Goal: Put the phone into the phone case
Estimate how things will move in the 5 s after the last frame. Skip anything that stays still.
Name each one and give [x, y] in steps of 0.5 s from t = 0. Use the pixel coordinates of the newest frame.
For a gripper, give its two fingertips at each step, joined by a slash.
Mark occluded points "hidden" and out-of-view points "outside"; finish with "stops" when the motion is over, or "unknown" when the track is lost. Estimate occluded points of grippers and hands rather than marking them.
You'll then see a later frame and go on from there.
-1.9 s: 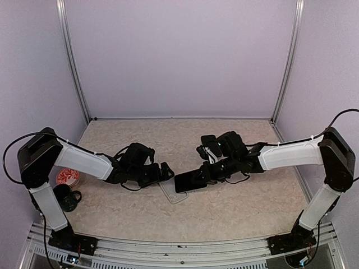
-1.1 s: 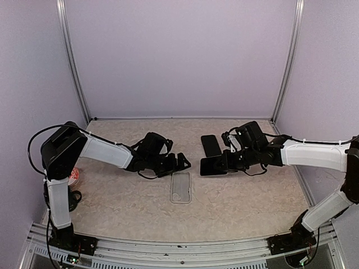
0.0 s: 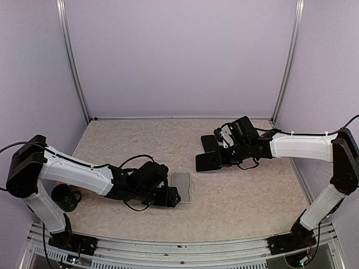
black smartphone: [212, 161] [211, 159] [211, 158] [213, 154] [215, 151] [215, 151] [216, 151] [218, 150] [220, 150] [221, 151] [220, 154]
clear phone case: [181, 187] [181, 187] [180, 187] [179, 187] [179, 187] [179, 187] [180, 188] [183, 190] [186, 191] stops
robot's left gripper: [161, 198]/[179, 199] [160, 195]/[175, 197] [166, 194]/[171, 196] [172, 189]/[173, 190] [164, 183]/[170, 185] [168, 184]/[174, 186] [170, 186]/[173, 186] [178, 181]/[178, 181] [185, 183]/[185, 183] [182, 176]/[187, 186] [166, 152]/[182, 164]
robot's right gripper: [210, 161]/[211, 161] [209, 159]/[210, 160] [210, 158]/[210, 158] [213, 154]/[213, 154] [215, 152]/[215, 152] [215, 152]/[215, 152] [215, 151]/[216, 151] [216, 151]/[217, 151] [220, 149]/[221, 150] [225, 150]/[226, 150] [225, 151]/[226, 152]

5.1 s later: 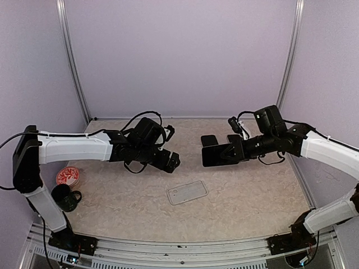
black smartphone: [220, 155] [211, 164] [203, 174] [197, 180] [193, 185] [191, 187] [189, 189] stops
robot's left gripper: [158, 156]/[179, 164] [151, 173]/[173, 169] [155, 190]/[176, 180] [159, 192]/[177, 180] [163, 192]/[180, 178] [163, 195]/[181, 182] [165, 194]/[182, 181] [166, 196]/[184, 184] [168, 197]/[186, 185] stops
robot's right gripper: [223, 155]/[223, 155] [212, 166]/[213, 166] [203, 173]/[204, 174] [200, 179]/[200, 179] [196, 183]/[196, 183] [193, 185]/[194, 186] [192, 187]/[192, 188] [192, 189]/[192, 190] stops

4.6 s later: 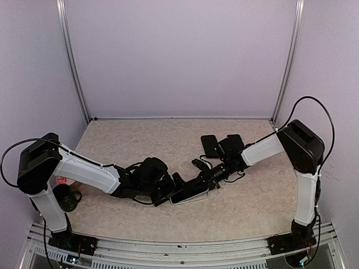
robot's left gripper: [169, 198]/[187, 186] [169, 197]/[187, 186] [168, 195]/[187, 184] [163, 191]/[181, 180] [166, 194]/[182, 182] [170, 196]/[185, 185] [176, 194]/[187, 184] [177, 193]/[185, 186] [178, 192]/[184, 187] stops
robot's right gripper: [192, 191]/[192, 192] [191, 192]/[191, 192] [191, 192]/[191, 192] [192, 191]/[192, 192] [193, 190]/[193, 191] [191, 187]/[192, 187] [190, 185]/[191, 185] stops

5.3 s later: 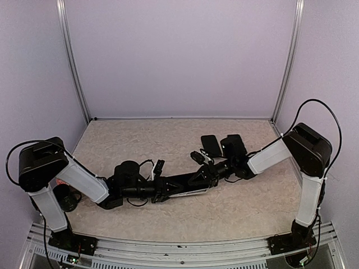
black smartphone: [187, 183] [187, 183] [188, 182] [189, 180] [190, 179] [190, 178] [189, 176] [190, 176] [193, 176] [198, 173] [206, 169]
clear phone case: [187, 186] [187, 185] [188, 184] [188, 182] [189, 180] [189, 180] [189, 179] [190, 178] [193, 178] [190, 179] [181, 179]
robot's left gripper: [181, 191]/[183, 188] [182, 190]/[183, 189] [183, 188]/[184, 186] [184, 186]/[184, 185] [183, 186]/[184, 183] [182, 186]/[184, 183] [183, 184]/[184, 181] [179, 186]/[181, 182] [175, 186]/[176, 184] [175, 186]/[176, 184] [167, 188]/[168, 186]
robot's right gripper: [189, 184]/[189, 186] [188, 183]/[189, 186] [191, 180]/[193, 183] [198, 177]/[200, 180] [198, 175]/[200, 178] [198, 173]/[199, 177] [196, 175]/[197, 175] [199, 174]/[199, 174] [202, 174]/[202, 175] [205, 174]/[205, 175] [213, 168]/[214, 169]

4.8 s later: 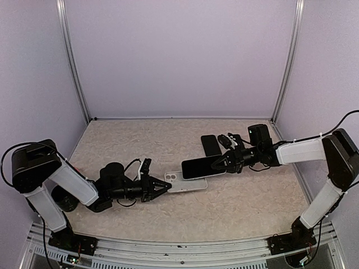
black smartphone: [204, 167] [210, 173] [212, 178] [212, 184] [211, 187] stops
clear phone case: [186, 180] [172, 176] [166, 170] [163, 169] [163, 169] [165, 169] [167, 170] [171, 174] [182, 176] [189, 176] [188, 176]
robot's left gripper: [170, 187]/[171, 186] [159, 182]/[160, 181] [148, 177]/[149, 176] [148, 176]/[149, 175] [149, 176]/[151, 175] [151, 177]/[152, 175] [152, 178]/[153, 176] [156, 180]/[157, 179] [166, 181]/[167, 180] [171, 182]/[172, 182] [170, 180]/[171, 180]
robot's right gripper: [212, 167]/[212, 168] [218, 172]/[218, 172] [219, 180]/[219, 180] [219, 183]/[221, 186] [221, 184]/[225, 188] [222, 186]/[226, 189] [223, 182]/[228, 186] [220, 162]/[227, 160] [187, 175]/[189, 167] [183, 187]/[183, 179] [186, 192]/[186, 186]

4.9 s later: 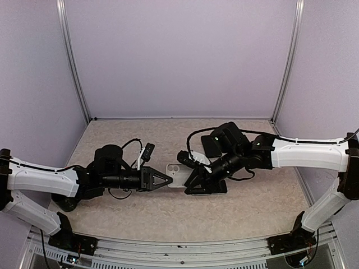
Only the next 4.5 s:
clear phone case: [188, 176] [188, 176] [187, 178] [187, 179] [184, 181] [182, 176] hidden [183, 177] [181, 175] [179, 174]
robot's left gripper: [170, 181]/[172, 180] [170, 181]/[171, 181] [170, 181]/[171, 181] [169, 183]/[170, 182] [164, 182]/[166, 181] [163, 177]/[164, 176] [165, 178]/[166, 178] [165, 179]/[166, 179] [163, 180]/[165, 179] [160, 176]/[162, 176]
robot's right gripper: [186, 192]/[186, 186] [188, 188]/[188, 181] [185, 193]/[185, 188] [182, 190]/[182, 190] [180, 192]/[180, 192] [176, 195]/[177, 187] [173, 196]/[174, 186] [173, 191]/[175, 183] [174, 189]/[174, 188] [173, 184]/[173, 184]

